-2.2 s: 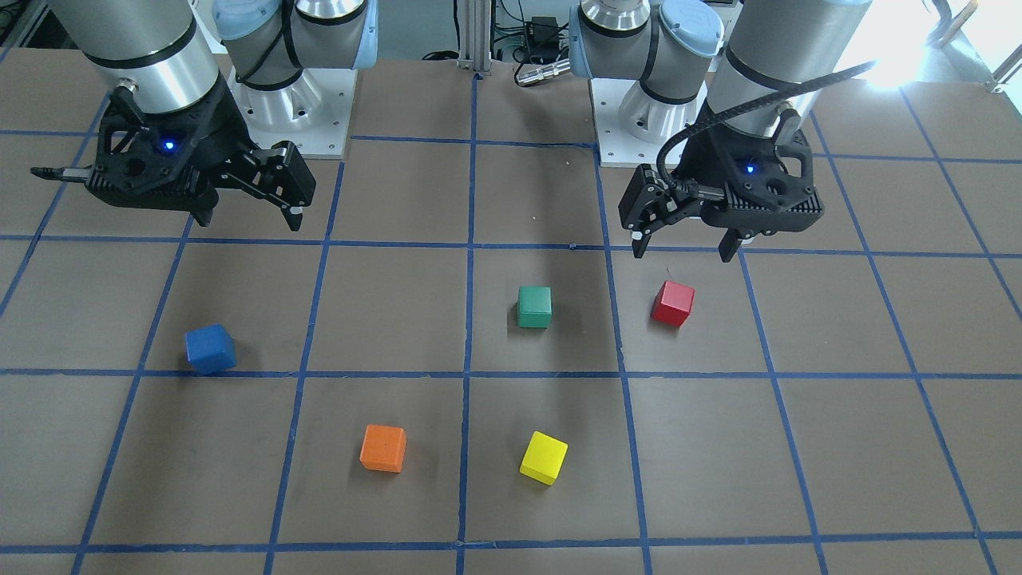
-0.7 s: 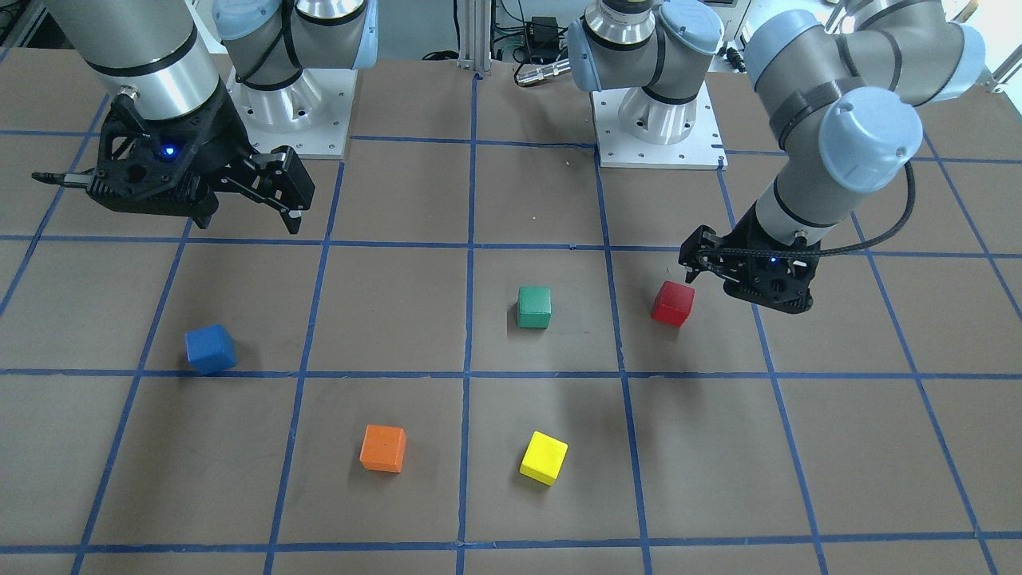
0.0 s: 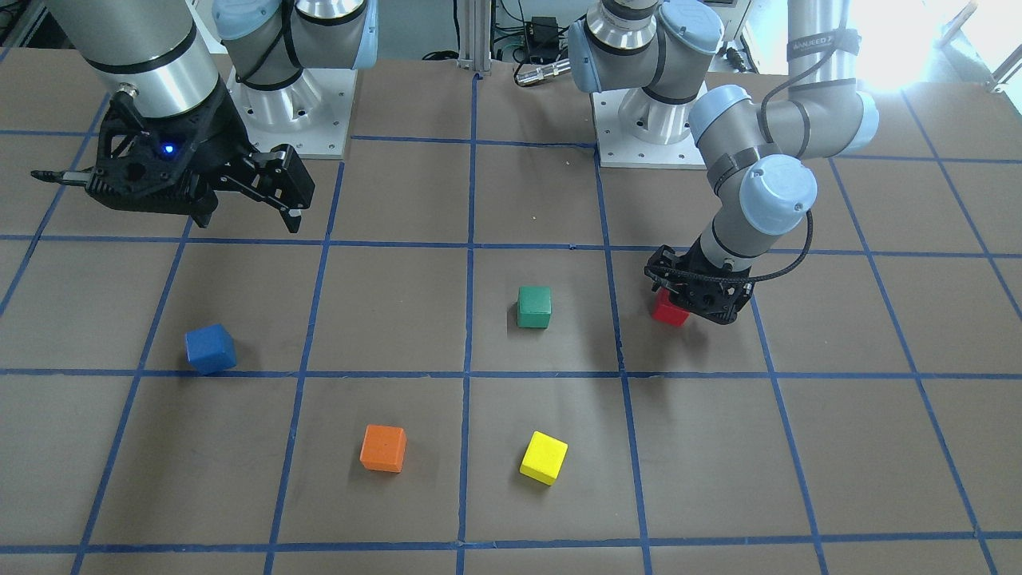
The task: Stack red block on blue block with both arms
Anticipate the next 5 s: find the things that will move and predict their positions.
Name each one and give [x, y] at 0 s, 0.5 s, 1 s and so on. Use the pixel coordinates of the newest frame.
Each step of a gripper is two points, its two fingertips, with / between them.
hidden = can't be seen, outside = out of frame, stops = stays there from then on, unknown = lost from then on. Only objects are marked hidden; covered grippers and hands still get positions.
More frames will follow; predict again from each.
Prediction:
red block: [672, 303] [635, 311] [597, 318] [547, 323] [465, 324] [414, 324] stops
robot's left gripper: [707, 307]/[657, 287] [700, 306]/[664, 294] [683, 317]/[650, 311] [552, 309]/[515, 307] [460, 312]/[425, 312] [433, 318]/[399, 319] [462, 322]/[402, 322] [614, 335]/[545, 336] [723, 290]/[650, 289] [725, 258]/[653, 256] [726, 251]/[654, 248]
robot's right gripper: [293, 226]/[211, 221] [293, 226]/[211, 221] [293, 225]/[210, 220] [286, 225]/[203, 220] [275, 225]/[191, 219] [275, 225]/[191, 219] [278, 225]/[194, 219] [314, 234]/[236, 229] [407, 276]/[338, 277] [432, 314]/[371, 313] [444, 329]/[387, 328]

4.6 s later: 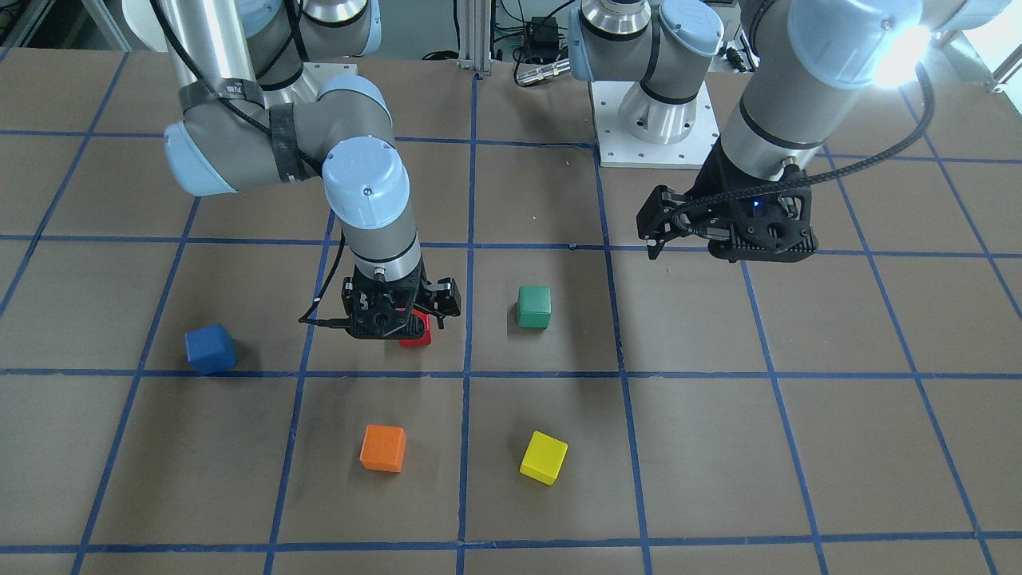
red block: [414, 324] [412, 324] [411, 324] [386, 325] [301, 326] [215, 327] [182, 329] [189, 332] [193, 333] stops
robot's right gripper: [437, 320]/[377, 320] [444, 329]/[387, 328] [438, 323]/[388, 321] [413, 320]/[379, 319] [323, 311]/[284, 312] [203, 315]/[161, 321] [202, 321]/[162, 333] [206, 321]/[168, 334] [214, 326]/[176, 336] stops

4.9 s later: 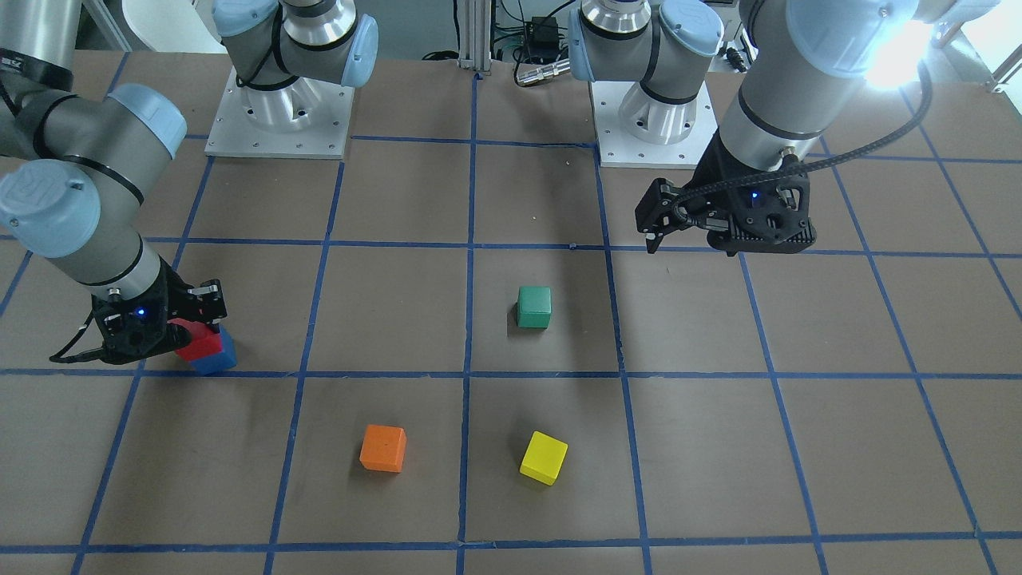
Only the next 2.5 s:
robot's right gripper: [214, 329]/[176, 340] [220, 326]/[172, 340] [208, 324]/[138, 341] [211, 299]/[130, 311] [287, 239]/[200, 247] [304, 231]/[217, 234]

